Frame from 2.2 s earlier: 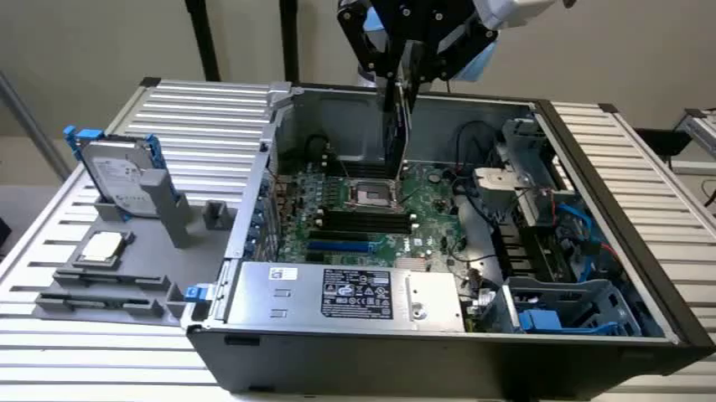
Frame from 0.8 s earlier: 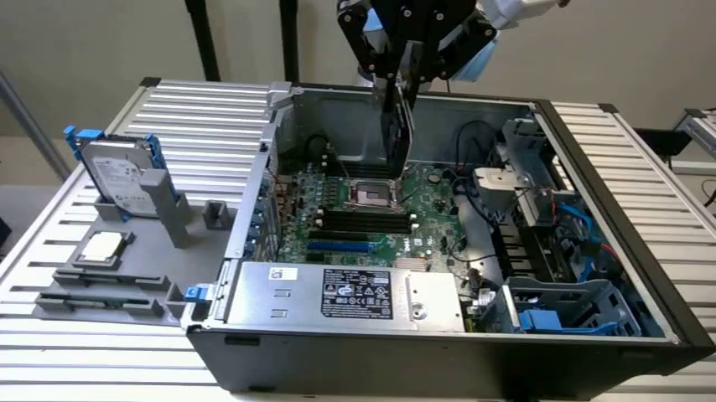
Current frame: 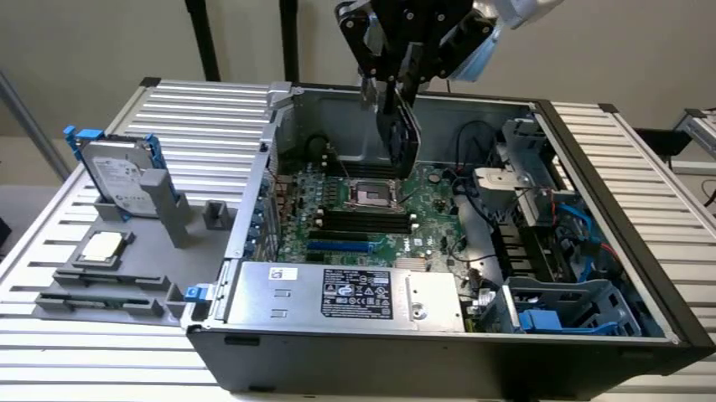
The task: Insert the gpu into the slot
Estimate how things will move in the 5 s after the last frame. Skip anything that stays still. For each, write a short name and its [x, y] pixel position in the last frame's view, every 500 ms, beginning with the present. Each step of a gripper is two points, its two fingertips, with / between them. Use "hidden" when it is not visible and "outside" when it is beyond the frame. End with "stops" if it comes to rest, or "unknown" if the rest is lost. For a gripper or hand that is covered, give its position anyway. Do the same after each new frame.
graphics card: [396, 124] [395, 124] [393, 124] [391, 124] [390, 124] [387, 126] [386, 127] [385, 130] [383, 133] [382, 137] [381, 140]
gripper: [400, 108]/[384, 108] [399, 108]/[384, 109] [397, 109]/[383, 111] [396, 110]/[382, 113] [395, 111]/[382, 115] [394, 114]/[382, 118] [393, 116]/[382, 122] [393, 119]/[383, 125] [392, 122]/[383, 129] [391, 126]/[384, 133] [391, 129]/[384, 137]

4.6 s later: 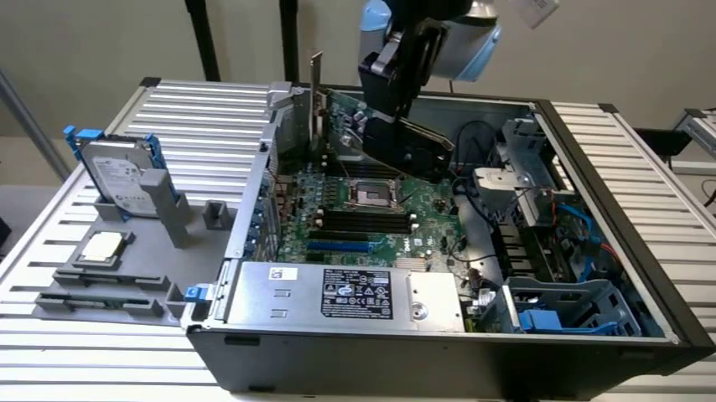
graphics card: [381, 137] [381, 141] [380, 144] [378, 147] [376, 150] [374, 154] [369, 158] [361, 163] [354, 169] [353, 174] [352, 180]
gripper: [391, 126]/[384, 134] [390, 130]/[385, 138] [389, 134]/[385, 143] [388, 137]/[385, 146] [387, 140]/[385, 149] [385, 143]/[385, 152] [381, 147]/[381, 157] [370, 152]/[370, 162] [365, 158]/[365, 168] [364, 164]/[364, 174] [363, 170]/[363, 180]

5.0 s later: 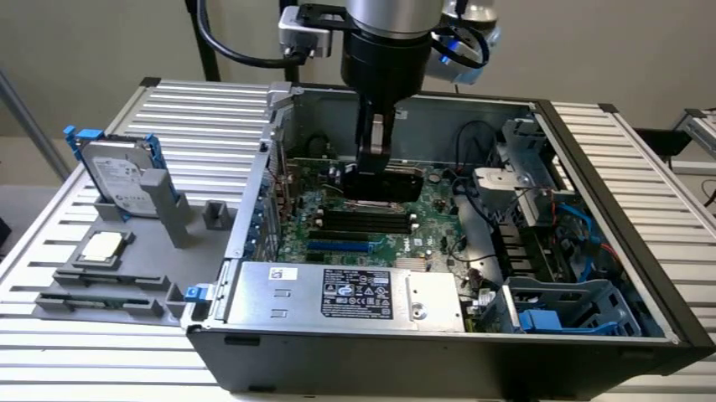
graphics card: [352, 180] [350, 185] [347, 190] [345, 194] [343, 198] [341, 203] [338, 207] [336, 211] [335, 215] [333, 219] [333, 222]
gripper: [363, 170]/[363, 180] [362, 175]/[362, 185] [358, 181]/[358, 191] [353, 185]/[352, 195] [352, 190]/[351, 200] [350, 194]/[349, 204] [348, 198]/[348, 208] [347, 202]/[347, 212] [346, 206]/[345, 216] [345, 210]/[345, 220] [344, 215]/[344, 224]

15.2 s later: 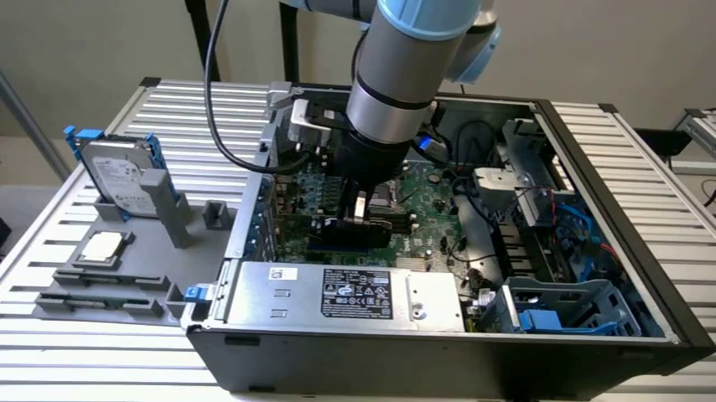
gripper: [341, 222]/[341, 231] [341, 223]/[341, 233] [341, 225]/[341, 235] [341, 226]/[341, 236] [341, 217]/[341, 232] [342, 207]/[341, 221] [338, 205]/[337, 217] [324, 211]/[324, 211] [311, 210]/[311, 211] [299, 208]/[299, 209] [292, 206]/[292, 206]

